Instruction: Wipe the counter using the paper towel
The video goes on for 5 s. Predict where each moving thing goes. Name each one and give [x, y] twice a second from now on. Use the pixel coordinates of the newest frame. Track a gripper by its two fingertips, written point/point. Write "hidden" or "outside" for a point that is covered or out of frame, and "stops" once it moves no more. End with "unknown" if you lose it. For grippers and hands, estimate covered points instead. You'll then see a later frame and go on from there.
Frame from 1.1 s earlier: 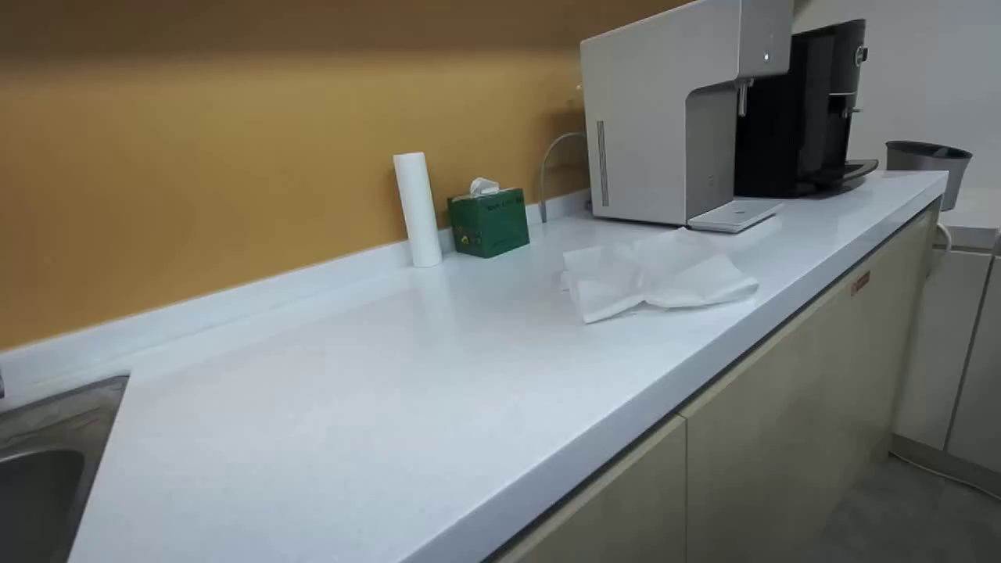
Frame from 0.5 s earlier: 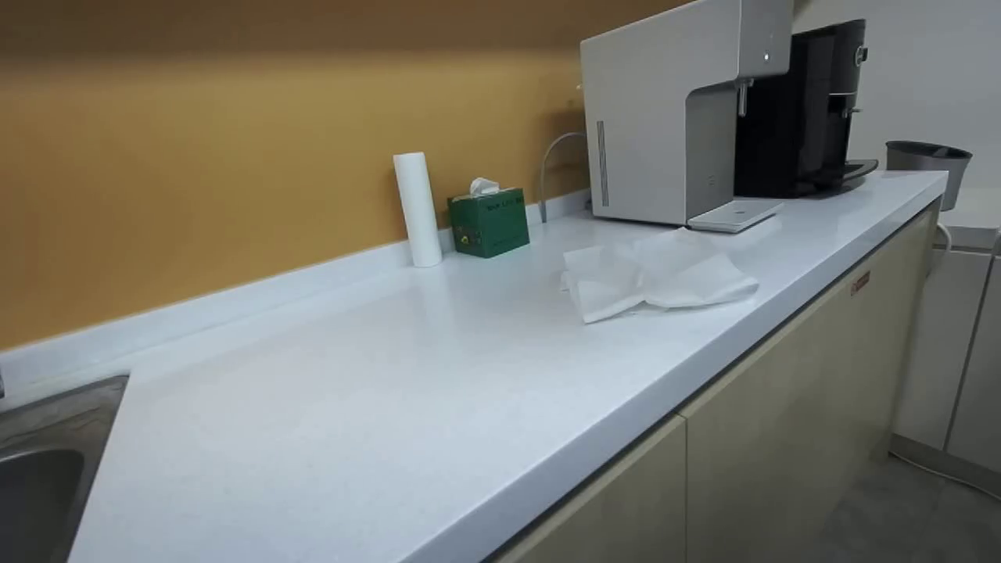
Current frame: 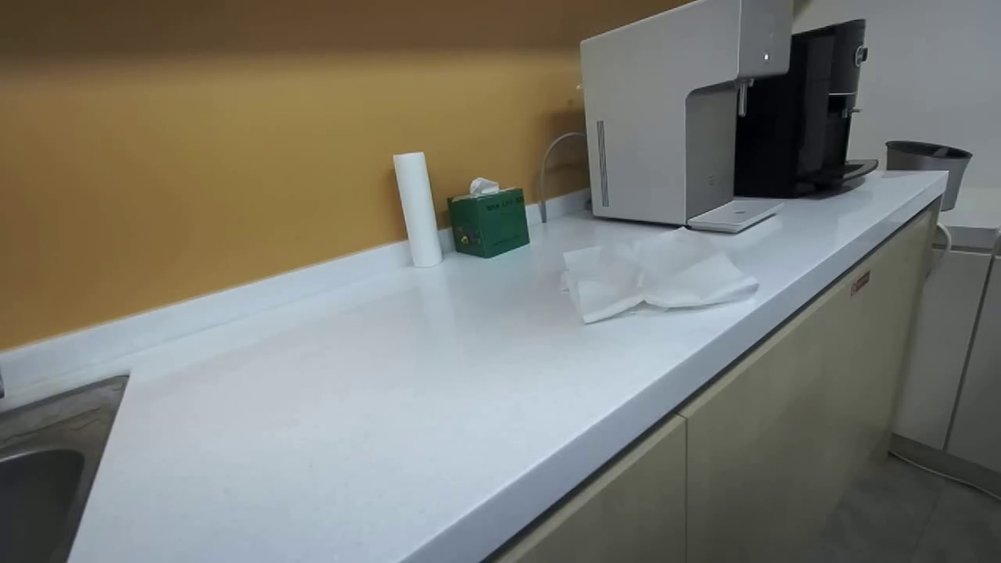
white paper towel: [652, 274] [652, 274] [652, 274] [652, 274] [652, 274] [651, 277] [649, 280] [642, 289] [678, 275] [724, 251] [674, 285]
gripper: outside [809, 40]/[790, 57] [731, 115]/[714, 136] [706, 166]/[693, 185] [703, 200]/[690, 218] [695, 226]/[681, 249] [689, 243]/[679, 262] [678, 254]/[676, 260] [705, 235]/[705, 236] [754, 213]/[754, 213] [719, 242]/[718, 243]

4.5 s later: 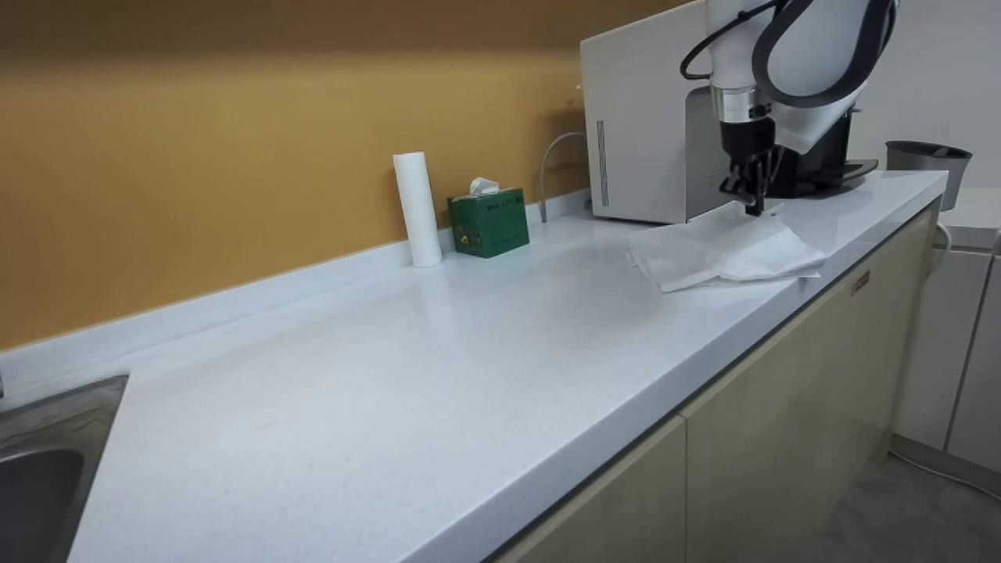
white paper towel: [727, 249] [677, 283] [627, 317] [627, 324] [669, 277] [677, 261] [603, 272] [529, 288] [549, 289] [591, 287] [634, 285]
gripper: [754, 213]/[754, 213] [722, 240]/[722, 240] [666, 288]/[666, 288] [665, 293]/[665, 294] [720, 264]/[719, 264] [740, 254]/[739, 254] [667, 265]/[667, 265] [595, 275]/[595, 275] [566, 295]/[565, 295] [622, 301]/[622, 302] [695, 273]/[694, 273]

